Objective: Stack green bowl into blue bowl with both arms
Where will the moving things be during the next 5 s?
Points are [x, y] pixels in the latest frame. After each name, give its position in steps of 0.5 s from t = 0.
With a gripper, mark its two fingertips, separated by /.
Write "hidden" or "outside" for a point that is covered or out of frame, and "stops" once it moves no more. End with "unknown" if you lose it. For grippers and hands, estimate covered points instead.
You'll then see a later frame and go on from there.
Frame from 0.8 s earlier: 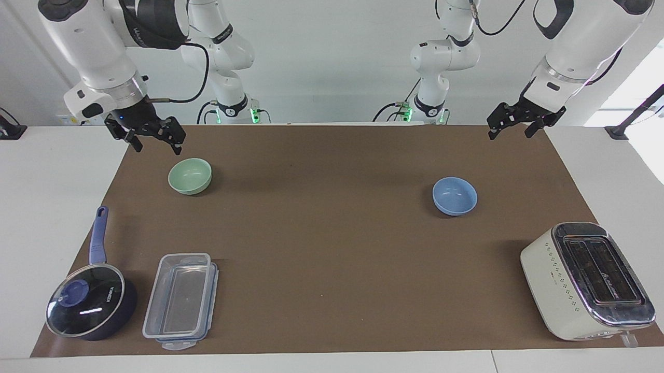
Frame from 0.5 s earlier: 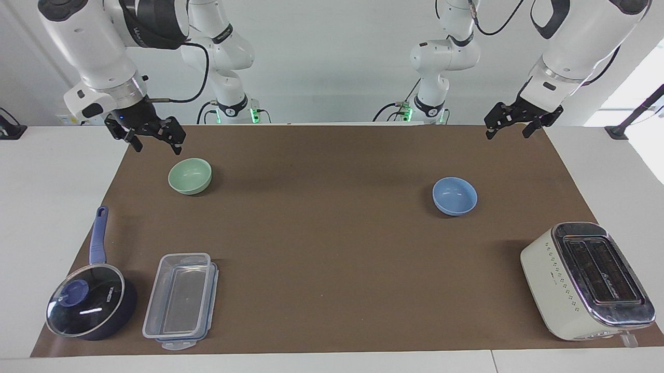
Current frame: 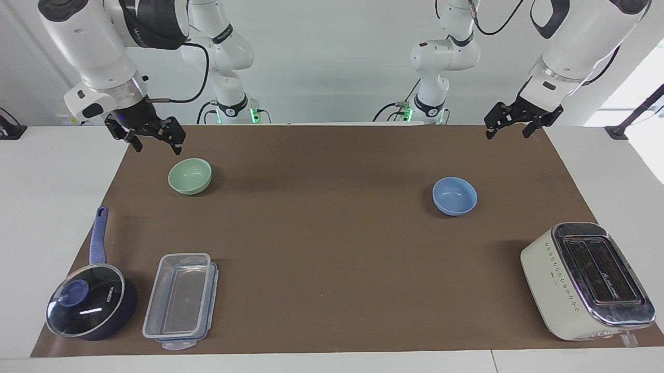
green bowl: [190, 176] [190, 176] [190, 176] [190, 176] [190, 176] [190, 176] [184, 173] [181, 167] [191, 166] [239, 166] [292, 169]
blue bowl: [454, 196] [454, 196] [454, 196] [454, 196] [454, 196] [453, 199] [394, 198] [348, 194] stops
robot's left gripper: [491, 136]/[525, 135] [487, 152]/[520, 150] [461, 192]/[489, 192] [455, 196]/[480, 198] [465, 199]/[476, 200] [474, 201]/[475, 201] [416, 199]/[417, 199] [360, 195]/[361, 195] [357, 195]/[365, 195] [381, 187]/[409, 185] [460, 175]/[490, 174]
robot's right gripper: [141, 150]/[178, 152] [145, 152]/[180, 155] [152, 160]/[183, 162] [151, 173]/[180, 174] [158, 179]/[179, 179] [172, 179]/[175, 179] [165, 175]/[166, 175] [158, 171]/[160, 171] [164, 166]/[166, 166] [203, 168]/[204, 168] [271, 172]/[273, 172]

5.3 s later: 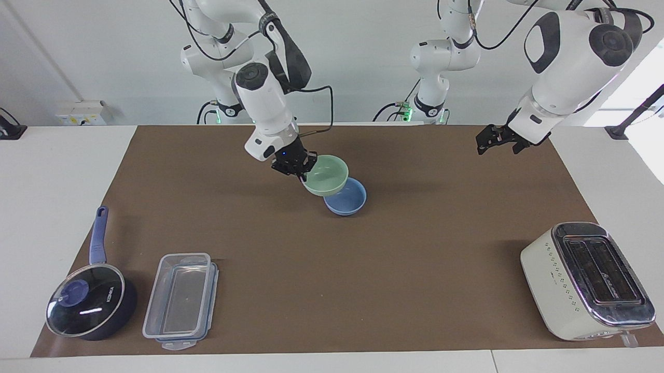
green bowl: [325, 175] [337, 183] [349, 186] [348, 187] [347, 187] stops
robot's right gripper: [304, 181]/[305, 181] [316, 188]/[317, 187] [328, 192]/[330, 192] [327, 192]/[329, 192] [327, 192]/[328, 192] [322, 192]/[329, 191] [276, 184]/[305, 182] [202, 176]/[234, 179] [153, 163]/[188, 168] [147, 148]/[182, 154] [147, 146]/[182, 151]

